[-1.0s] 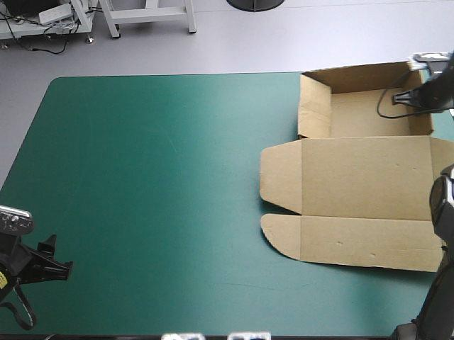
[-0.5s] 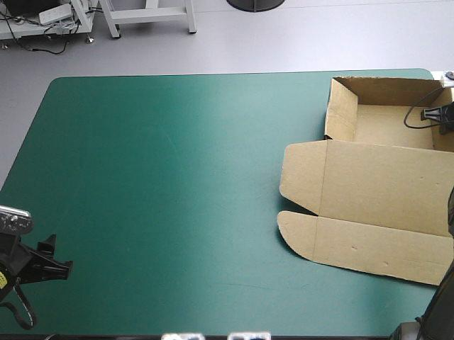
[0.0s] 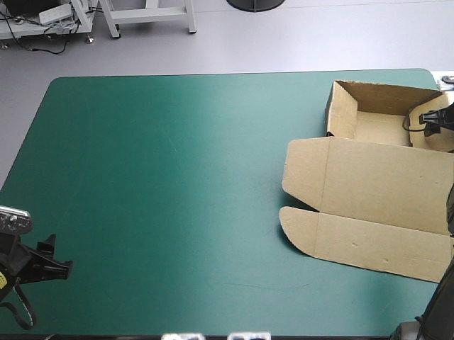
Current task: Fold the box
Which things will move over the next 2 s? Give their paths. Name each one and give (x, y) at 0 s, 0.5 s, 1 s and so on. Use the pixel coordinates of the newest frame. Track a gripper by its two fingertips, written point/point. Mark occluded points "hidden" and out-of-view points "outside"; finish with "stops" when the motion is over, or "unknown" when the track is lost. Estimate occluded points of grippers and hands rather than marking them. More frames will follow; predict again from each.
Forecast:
left gripper: (55, 236)/(72, 263) (58, 234)/(74, 262) (61, 231)/(76, 259) (68, 227)/(81, 257) (80, 240)/(91, 267)
right gripper: (424, 133)/(434, 126) (405, 75)/(414, 47) (368, 152)/(377, 121) (365, 234)/(374, 205) (370, 263)/(377, 233)

